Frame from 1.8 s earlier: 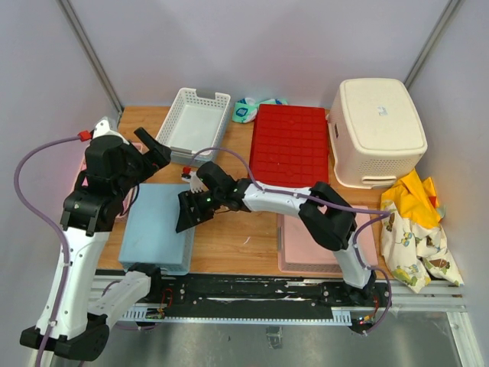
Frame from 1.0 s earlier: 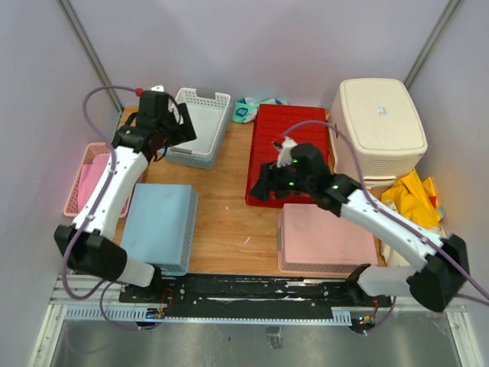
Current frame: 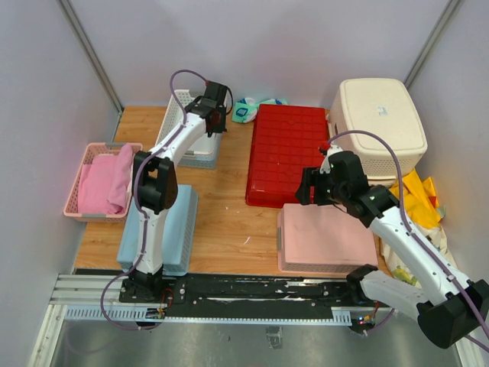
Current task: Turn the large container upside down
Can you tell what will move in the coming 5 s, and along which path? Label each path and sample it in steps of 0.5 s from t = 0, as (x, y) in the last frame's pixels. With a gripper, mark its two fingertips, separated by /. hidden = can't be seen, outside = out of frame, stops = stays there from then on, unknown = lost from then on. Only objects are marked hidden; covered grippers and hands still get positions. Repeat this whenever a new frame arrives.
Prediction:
white perforated basket: (192, 125) (199, 97) (218, 147) (230, 197) (225, 206) (218, 216) (218, 217) (199, 218) (179, 219) (175, 219) (183, 220)
blue perforated basket: (195, 134) (214, 140) stops
robot's left gripper: (217, 129)/(217, 129) (210, 97)/(210, 97) (221, 144)/(222, 144) (222, 197)/(222, 197) (212, 209)/(212, 209) (190, 219)/(191, 208) (175, 214)/(179, 203) (147, 178)/(158, 169) (133, 176)/(147, 166) (146, 183)/(164, 172) (158, 201)/(177, 192)
robot's right gripper: (297, 194)/(316, 193) (296, 195)/(314, 193) (297, 198)/(315, 197) (297, 193)/(316, 191) (297, 193)/(316, 191) (285, 198)/(301, 196) (247, 219)/(261, 214) (205, 222)/(217, 214) (168, 210)/(179, 204) (187, 204)/(199, 198) (215, 220)/(227, 221)

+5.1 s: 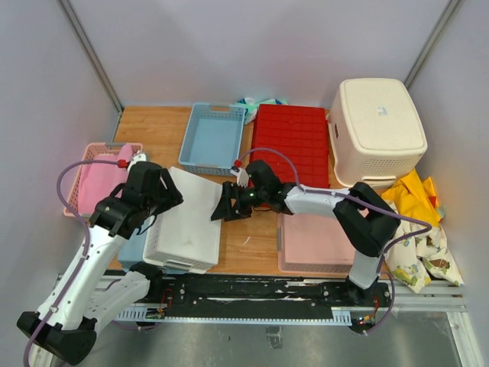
white perforated basket: (184, 220) (195, 220) (220, 218) (234, 221) (235, 219) (232, 216) (228, 213) (226, 212) (229, 218) stops
blue perforated basket: (156, 228) (159, 224) (164, 219) (164, 221) (162, 220) stops
robot's left gripper: (161, 203)/(180, 194) (175, 201)/(192, 194) (196, 204)/(210, 196) (204, 222)/(219, 213) (188, 198)/(211, 189) (201, 200)/(223, 192) (199, 193)/(221, 185) (199, 179)/(222, 173) (182, 168)/(208, 162) (182, 135)/(208, 132) (182, 139)/(193, 137)
robot's right gripper: (212, 219)/(224, 220) (215, 221)/(229, 223) (236, 213)/(251, 215) (244, 204)/(260, 205) (248, 199)/(264, 198) (252, 214)/(267, 214) (244, 223)/(259, 221) (239, 228)/(253, 224) (255, 207)/(272, 202) (277, 186)/(296, 184) (285, 189)/(304, 187)

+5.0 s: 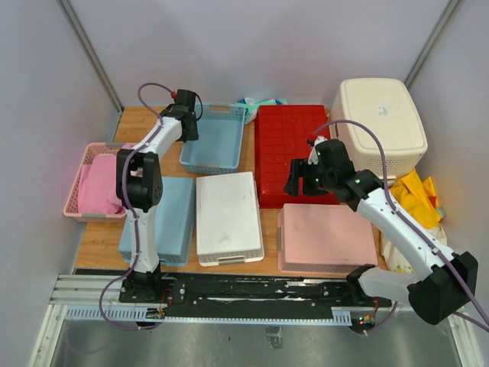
blue perforated basket: (213, 138) (187, 123) (138, 111) (158, 132) (160, 131) (161, 131) (162, 131) (162, 131) (163, 130) (165, 126) (170, 126)
robot's left gripper: (184, 139)/(191, 138) (161, 118)/(161, 118) (125, 103)/(125, 104) (138, 106)/(154, 115) (151, 97)/(175, 102) (130, 90)/(158, 81) (120, 135)/(139, 118) (134, 138)/(146, 122) (143, 137)/(152, 122) (153, 125)/(163, 111) (169, 114)/(180, 101)
robot's right gripper: (285, 188)/(304, 187) (278, 181)/(295, 181) (268, 178)/(283, 179) (267, 178)/(282, 179) (267, 178)/(282, 179) (252, 164)/(267, 164) (184, 140)/(198, 138) (170, 131)/(180, 131) (171, 129)/(173, 129) (175, 127)/(176, 127) (192, 136)/(193, 137)

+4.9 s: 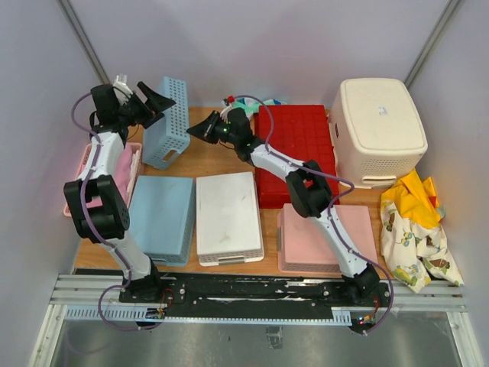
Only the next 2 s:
blue perforated basket: (166, 124) (186, 137) stops
robot's left gripper: (164, 114)/(174, 102) (168, 110)/(180, 97) (131, 148)/(154, 136) (140, 177)/(163, 167) (190, 191)/(215, 189)
robot's right gripper: (188, 132)/(189, 133) (214, 151)/(220, 156) (241, 118)/(257, 120) (319, 168)/(345, 168) (333, 176)/(361, 177)

